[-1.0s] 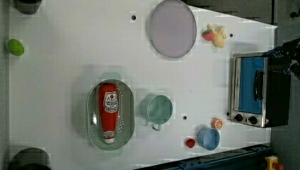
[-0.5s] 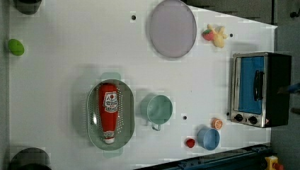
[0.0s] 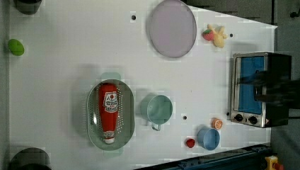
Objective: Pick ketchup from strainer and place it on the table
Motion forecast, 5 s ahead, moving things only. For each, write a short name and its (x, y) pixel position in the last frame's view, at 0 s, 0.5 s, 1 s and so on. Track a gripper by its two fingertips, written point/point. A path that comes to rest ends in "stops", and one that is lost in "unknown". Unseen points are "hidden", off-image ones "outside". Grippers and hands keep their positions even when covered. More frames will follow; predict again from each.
red plush ketchup bottle: (109, 111) (109, 111) (109, 111) (109, 111) (109, 111) (109, 110) (112, 115) (129, 120) (169, 105) (218, 73) (245, 71)
black robot gripper: (238, 81)/(256, 98) (164, 99)/(181, 102) (133, 110)/(150, 112) (110, 114)/(126, 116) (100, 111)/(118, 113) (101, 110)/(115, 111) (105, 113)/(117, 114) (120, 119)/(133, 120) (160, 104)/(172, 104) (209, 70)/(221, 70) (239, 66)/(250, 66)

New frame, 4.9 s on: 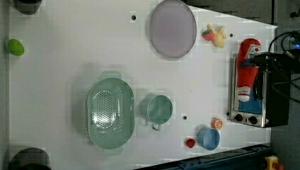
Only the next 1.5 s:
red plush ketchup bottle: (247, 68) (238, 79) (208, 85) (199, 87)
black robot gripper: (240, 63)/(252, 63) (232, 75)/(242, 76) (202, 81)/(212, 83) (195, 84)/(206, 88)

